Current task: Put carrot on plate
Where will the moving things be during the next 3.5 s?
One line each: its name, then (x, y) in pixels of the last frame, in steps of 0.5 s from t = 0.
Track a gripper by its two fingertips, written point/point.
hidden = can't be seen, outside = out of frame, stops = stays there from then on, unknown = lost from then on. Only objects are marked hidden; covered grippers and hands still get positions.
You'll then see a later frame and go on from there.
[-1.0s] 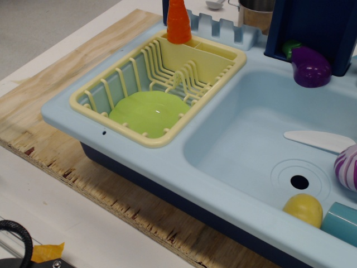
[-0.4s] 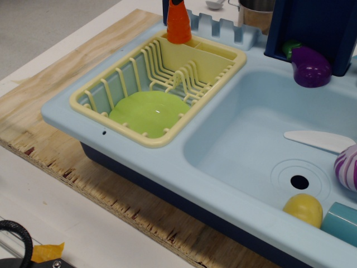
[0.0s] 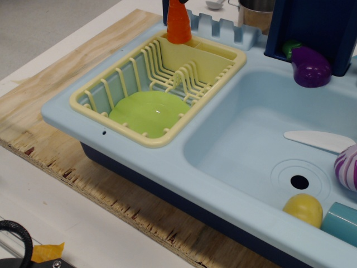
orange toy carrot: (178, 21) (178, 21) (178, 21) (176, 22) (164, 26) (151, 36) (144, 68) (144, 113)
black robot gripper: (148, 0)/(183, 3) (151, 8)/(186, 15) (155, 15)/(189, 21) (159, 24)/(183, 28) (145, 28)/(169, 32) (132, 39)/(158, 42) (124, 72)/(152, 75) (120, 90)/(158, 92)

